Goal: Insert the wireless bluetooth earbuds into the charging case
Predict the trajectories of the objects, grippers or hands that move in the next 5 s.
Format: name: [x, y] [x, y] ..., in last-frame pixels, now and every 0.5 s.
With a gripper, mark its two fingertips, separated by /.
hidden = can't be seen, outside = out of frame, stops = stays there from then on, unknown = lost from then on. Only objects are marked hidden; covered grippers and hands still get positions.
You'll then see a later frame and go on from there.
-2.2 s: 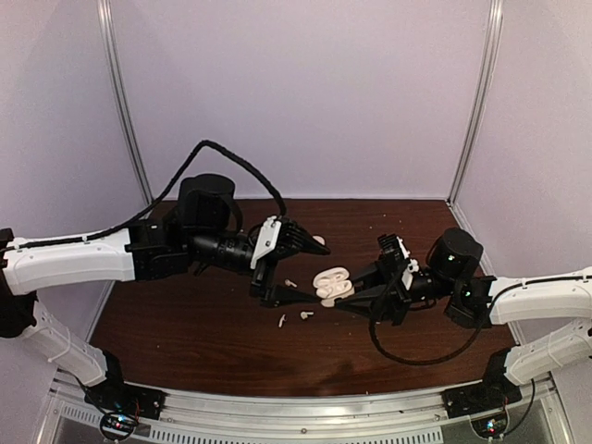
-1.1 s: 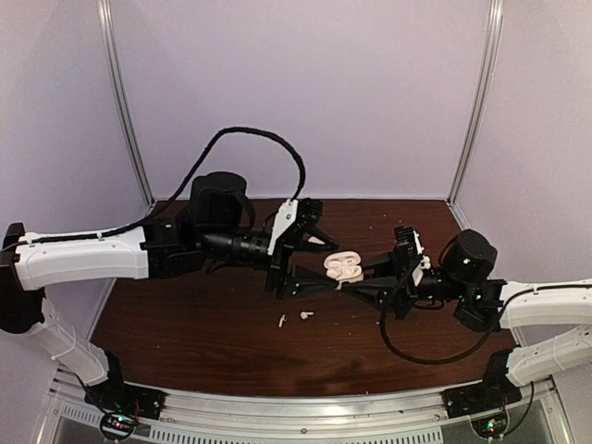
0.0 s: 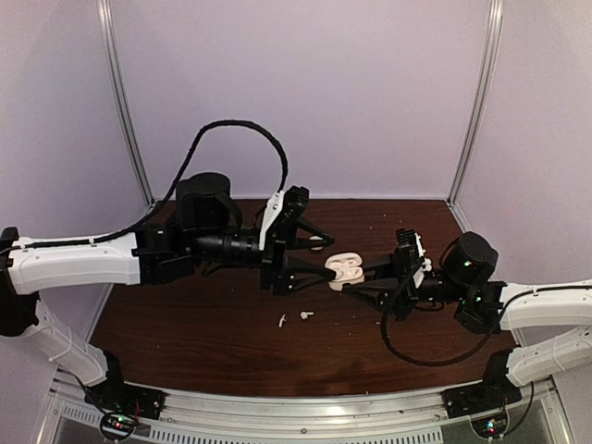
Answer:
white earbud charging case: [345, 272] [347, 271] [356, 262] [370, 258] [378, 256] [383, 253] stops
robot's left gripper: [333, 241]/[334, 274] [333, 243]/[337, 275] [315, 237]/[323, 281] [282, 276]/[290, 298] [297, 307]/[304, 323] [297, 318]/[303, 330] [296, 317]/[303, 328] [299, 311]/[306, 321] [279, 300]/[288, 313] [294, 306]/[300, 325] [297, 308]/[303, 324]
robot's right gripper: [343, 288]/[342, 277] [344, 287]/[343, 276] [351, 278]/[351, 268] [369, 269]/[370, 262] [378, 265]/[380, 258] stops

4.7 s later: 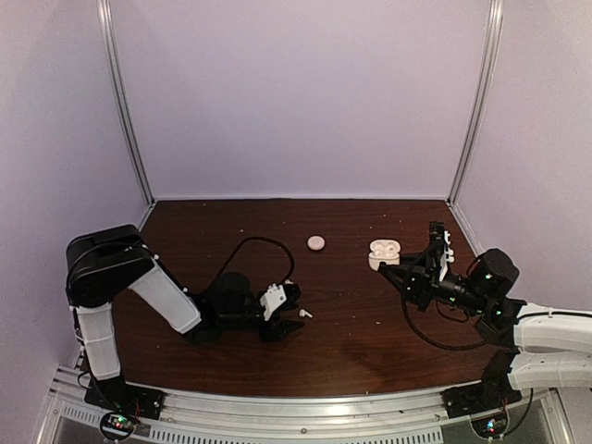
white earbud charging case: [384, 255] [384, 255] [384, 255] [384, 255] [385, 254] [386, 254] [379, 261] stops
robot's left gripper: [297, 307]/[303, 325] [299, 308]/[304, 321] [302, 308]/[305, 320] [305, 308]/[308, 319] [302, 309]/[304, 320] [302, 311]/[304, 319] [294, 288]/[296, 294] [286, 283]/[290, 297] [298, 313]/[301, 328] [305, 313]/[305, 327] [310, 311]/[311, 321]
robot's right gripper: [380, 266]/[382, 260] [380, 266]/[382, 260] [380, 267]/[382, 260] [380, 267]/[382, 260] [381, 266]/[383, 260] [381, 266]/[383, 260] [378, 270]/[380, 264] stops

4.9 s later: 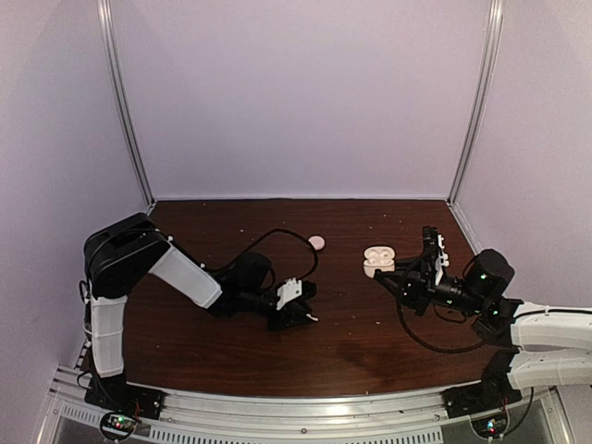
white earbud charging case: [379, 262] [379, 262] [377, 264] [364, 266] [348, 273] [336, 274] [332, 274] [331, 274] [332, 276] [333, 278] [331, 281]
white earbud: [311, 317] [309, 313] [305, 304] [296, 285] [298, 268] [313, 269] [323, 271] [328, 273] [331, 275] [332, 278] [331, 281]
robot's left gripper: [310, 311]/[311, 322] [309, 312]/[309, 322] [305, 313]/[305, 319] [293, 278]/[294, 285] [294, 262]/[295, 270] [312, 265]/[312, 274] [321, 270]/[321, 279] [326, 270]/[326, 279] [330, 273]/[331, 281] [331, 275]/[332, 284] [328, 281]/[329, 289]
robot's right gripper: [376, 274]/[377, 267] [376, 274]/[377, 267] [376, 274]/[377, 267] [359, 284]/[361, 275] [346, 284]/[348, 274] [333, 288]/[335, 278] [329, 287]/[332, 278] [329, 288]/[332, 278] [330, 289]/[333, 279] [330, 291]/[334, 282] [327, 296]/[330, 287]

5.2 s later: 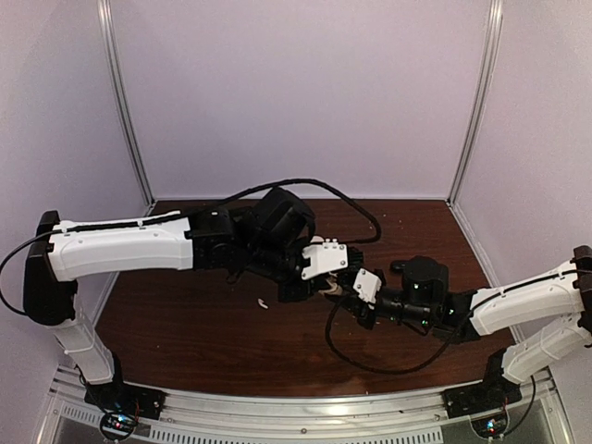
white earbud charging case: [329, 283] [331, 285] [332, 284] [332, 280] [331, 279] [331, 278] [328, 280] [333, 272] [355, 252] [379, 251] [391, 271]
robot's left gripper: [328, 280]/[329, 289] [332, 279]/[333, 293] [333, 277]/[334, 298] [326, 267]/[328, 295] [303, 232]/[313, 277] [300, 250]/[303, 304] [313, 263]/[311, 319] [323, 268]/[317, 326] [299, 230]/[315, 278] [263, 208]/[294, 231] [256, 211]/[289, 230]
robot's right gripper: [325, 296]/[329, 287] [325, 299]/[328, 289] [326, 297]/[330, 288] [327, 291]/[331, 281] [330, 291]/[333, 281] [329, 291]/[330, 281] [325, 294]/[325, 283] [328, 287]/[328, 278] [354, 252]/[357, 247] [374, 259]/[379, 259] [388, 277]/[393, 278]

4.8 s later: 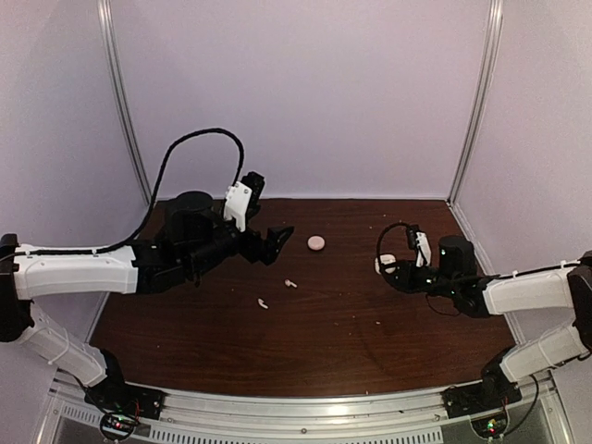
white earbud charging case: [386, 265] [397, 276] [404, 279] stops
round pink case: [316, 242] [316, 242] [316, 242] [316, 242] [316, 242] [316, 242] [317, 244] [323, 252] [323, 255] [324, 260] [329, 274]
robot's left gripper: [259, 208]/[292, 229] [253, 212]/[287, 231] [255, 216]/[288, 234] [266, 218]/[296, 232] [299, 236]/[323, 251] [305, 239]/[323, 255] [310, 240]/[321, 252] [315, 250]/[324, 264] [319, 248]/[328, 262] [318, 260]/[326, 272] [323, 267]/[333, 282]
robot's right gripper: [381, 269]/[386, 269] [393, 280]/[398, 281] [400, 280]/[410, 283] [402, 266]/[426, 270] [409, 241]/[434, 246] [414, 234]/[439, 240] [412, 235]/[436, 239] [411, 235]/[434, 239] [407, 239]/[430, 245] [402, 245]/[423, 251] [391, 252]/[402, 256]

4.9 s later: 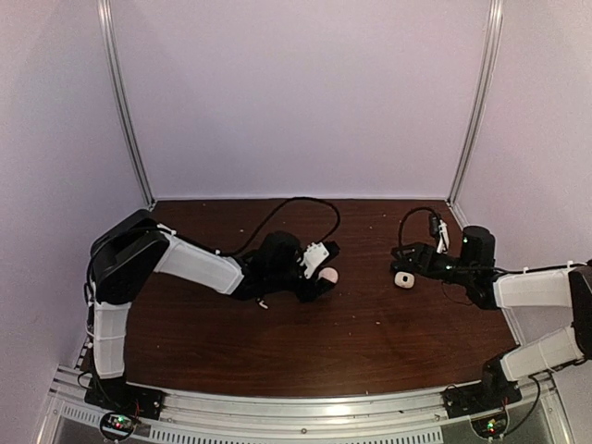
round pink case: [327, 277] [345, 253] [348, 252] [349, 253] [349, 253] [347, 261] [334, 286] [323, 310] [317, 321] [317, 319] [319, 275]
robot's left gripper: [322, 270]/[332, 284] [338, 242]/[351, 259] [341, 244]/[354, 263] [345, 244]/[357, 263] [336, 238]/[354, 266] [305, 240]/[312, 266] [310, 280]/[304, 326] [322, 303]/[309, 343] [325, 311]/[312, 343] [324, 309]/[316, 335] [318, 258]/[323, 287]
robot's right gripper: [392, 251]/[404, 256] [370, 249]/[377, 251] [356, 252]/[361, 251] [351, 255]/[354, 254] [351, 255]/[353, 254] [351, 263]/[352, 259] [332, 302]/[331, 298] [324, 322]/[321, 318] [322, 327]/[319, 323] [323, 330]/[317, 319] [334, 281]/[330, 271]

